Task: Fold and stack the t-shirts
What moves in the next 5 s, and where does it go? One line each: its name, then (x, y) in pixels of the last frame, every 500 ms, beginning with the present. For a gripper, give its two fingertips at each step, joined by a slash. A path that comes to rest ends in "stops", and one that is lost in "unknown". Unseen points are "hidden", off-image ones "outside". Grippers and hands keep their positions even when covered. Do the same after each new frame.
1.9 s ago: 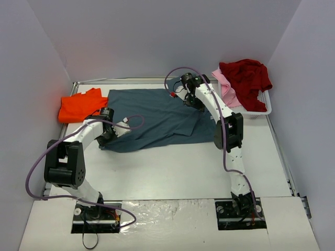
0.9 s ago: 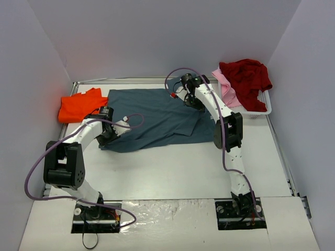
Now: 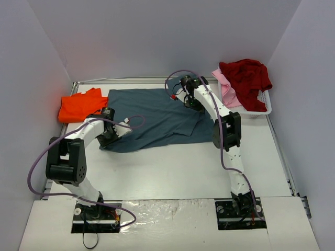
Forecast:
right gripper: (203, 113)/(205, 112) (203, 113)/(205, 112) (204, 113)/(206, 112) (206, 112)/(208, 111) (207, 113)/(209, 112) (208, 115)/(210, 114) (207, 115)/(209, 114) (207, 115)/(209, 114) (208, 117)/(210, 115) (211, 118)/(213, 117) (211, 116)/(214, 115)

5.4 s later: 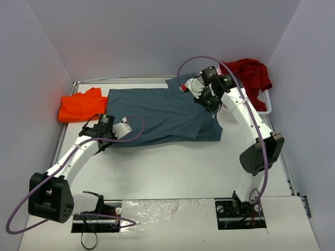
left gripper: (102, 151)/(104, 151) (103, 152)/(105, 153) (104, 151)/(106, 152) (106, 147)/(107, 148) (107, 143)/(109, 144) (108, 141)/(110, 142) (109, 141)/(111, 142) (111, 141)/(112, 142) (111, 141)/(113, 142) (109, 142)/(110, 143) (105, 147)/(106, 148)
right gripper: (211, 113)/(214, 112) (199, 105)/(201, 104) (197, 106)/(199, 105) (199, 101)/(201, 100) (203, 99)/(205, 98) (206, 99)/(208, 98) (206, 98)/(208, 97) (204, 100)/(206, 99) (204, 102)/(206, 101) (210, 110)/(213, 109) (217, 125)/(220, 124)

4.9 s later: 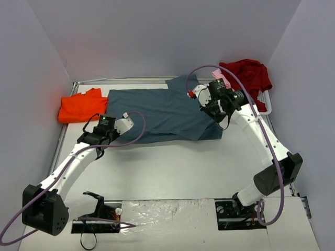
blue-grey t-shirt: (163, 111) (163, 115) (162, 119) (162, 121) (162, 121) (162, 121) (162, 121) (162, 119) (162, 114) stops
left gripper: (105, 145)/(106, 146) (104, 152)/(106, 153) (104, 159)/(106, 160) (104, 163)/(105, 164) (103, 165)/(105, 166) (104, 166)/(105, 167) (103, 166)/(105, 167) (103, 163)/(105, 164) (104, 160)/(105, 161) (103, 154)/(104, 155) (103, 155)/(105, 156)
right gripper: (217, 123)/(219, 122) (218, 132)/(220, 131) (219, 142)/(221, 141) (219, 145)/(221, 144) (218, 146)/(220, 145) (217, 146)/(219, 145) (217, 146)/(219, 145) (219, 138)/(221, 137) (215, 124)/(217, 123) (211, 118)/(213, 117) (208, 111)/(210, 110)

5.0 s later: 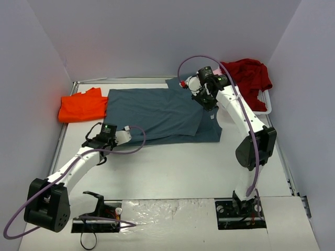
left gripper: (103, 155)/(105, 156) (103, 157)/(105, 158) (102, 161)/(103, 162) (100, 167)/(102, 168) (99, 167)/(100, 168) (98, 167)/(99, 167) (98, 166)/(99, 167) (97, 164)/(98, 165) (97, 161)/(98, 162) (98, 157)/(99, 158) (98, 151)/(100, 152)
right gripper: (208, 111)/(210, 110) (208, 115)/(210, 113) (212, 129)/(214, 128) (215, 136)/(217, 135) (218, 132)/(220, 131) (218, 122)/(220, 121) (213, 113)/(215, 112) (206, 110)/(208, 109) (200, 108)/(203, 106) (198, 114)/(205, 108) (207, 127)/(214, 121)

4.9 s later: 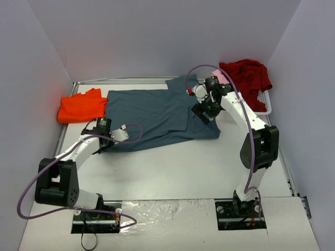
left gripper: (98, 153)/(100, 154) (98, 148)/(100, 149) (100, 145)/(102, 146) (103, 143)/(104, 144) (102, 142)/(103, 143) (101, 147)/(103, 148) (101, 153)/(103, 154) (102, 156)/(104, 157) (102, 158)/(103, 159) stops
right gripper: (206, 124)/(213, 119) (212, 133)/(219, 127) (211, 135)/(218, 129) (210, 139)/(217, 133) (214, 140)/(216, 138) (215, 140)/(217, 139) (216, 139)/(218, 138) (217, 138)/(219, 137) (218, 138)/(220, 137) (220, 138)/(222, 136) (222, 138)/(223, 137)

